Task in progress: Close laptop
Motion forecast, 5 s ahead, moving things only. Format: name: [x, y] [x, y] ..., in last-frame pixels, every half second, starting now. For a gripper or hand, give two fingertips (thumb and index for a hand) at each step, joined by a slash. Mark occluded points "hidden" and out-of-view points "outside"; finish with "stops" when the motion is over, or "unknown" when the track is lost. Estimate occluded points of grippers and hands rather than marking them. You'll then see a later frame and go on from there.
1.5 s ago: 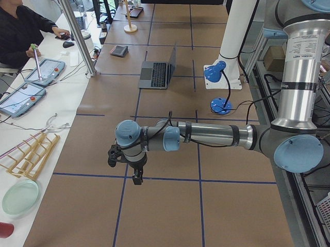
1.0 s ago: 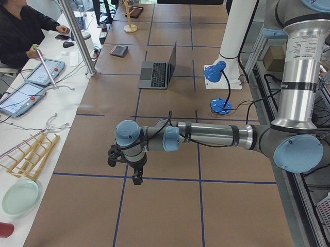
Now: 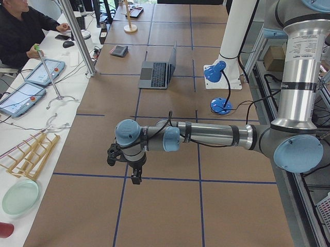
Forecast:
hand on the right: [64, 29]/[70, 28] [64, 30]/[70, 29] [64, 30]/[70, 29] [64, 30]/[70, 30] [64, 30]/[70, 30] [64, 30]/[70, 30] [64, 30]/[70, 30] [64, 30]/[70, 30] [64, 30]/[70, 30] [53, 25]/[56, 24] [25, 11]/[22, 8]
robot's left gripper: [139, 180]/[142, 162] [137, 176]/[140, 157] [134, 156]/[139, 139] [144, 123]/[146, 108] [156, 90]/[156, 77] [167, 63]/[166, 60] [179, 57]/[179, 57] [187, 57]/[187, 57] [188, 59]/[188, 59] [186, 64]/[186, 63] [186, 65]/[186, 65]
robot's right gripper: [167, 2]/outside [167, 1]/outside outside outside outside [166, 1]/outside [171, 8]/[172, 7] [179, 19]/[179, 19] [186, 34]/[186, 34] [186, 47]/[186, 47] [185, 52]/[185, 52]

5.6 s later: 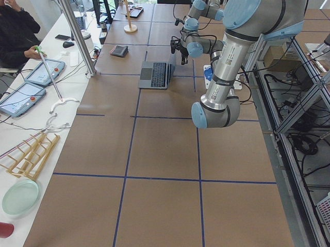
grey laptop: [159, 70] [158, 70] [156, 70] [155, 71] [155, 71] [154, 72] [154, 74] stops
hand on the right: [8, 4]/[5, 1] [6, 5]/[3, 2] [5, 6]/[1, 3] [3, 5]/[0, 2] [2, 4]/[0, 1] [3, 5]/[0, 2] [8, 11]/[4, 8] [5, 13]/[1, 10] outside outside outside
robot's left gripper: [183, 65]/[183, 64] [175, 63]/[175, 63] [164, 63]/[164, 63] [156, 67]/[156, 67] [153, 69]/[153, 69] [152, 72]/[152, 72] [149, 76]/[149, 76] [145, 80]/[145, 80] [145, 83]/[145, 83] [143, 82]/[143, 80] [142, 86]/[140, 75]
robot's right gripper: [179, 52]/[179, 52] [173, 51]/[173, 51] [168, 48]/[168, 48] [163, 51]/[163, 51] [156, 54]/[156, 54] [150, 58]/[150, 58] [148, 59]/[148, 59] [146, 56]/[146, 56] [142, 50]/[144, 48] [141, 42]/[145, 39] [148, 34]/[150, 30]

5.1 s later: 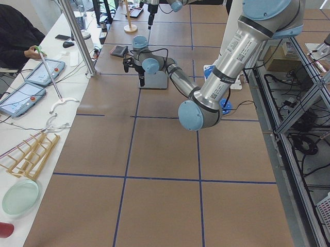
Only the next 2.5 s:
robot's left gripper: [142, 86]/[141, 76] [142, 100]/[144, 89] [140, 135]/[143, 121] [145, 167]/[147, 150] [147, 175]/[149, 157] [147, 178]/[148, 160]
robot's right gripper: [150, 31]/[152, 27] [162, 16]/[161, 11] [169, 4]/outside [171, 3]/outside stops

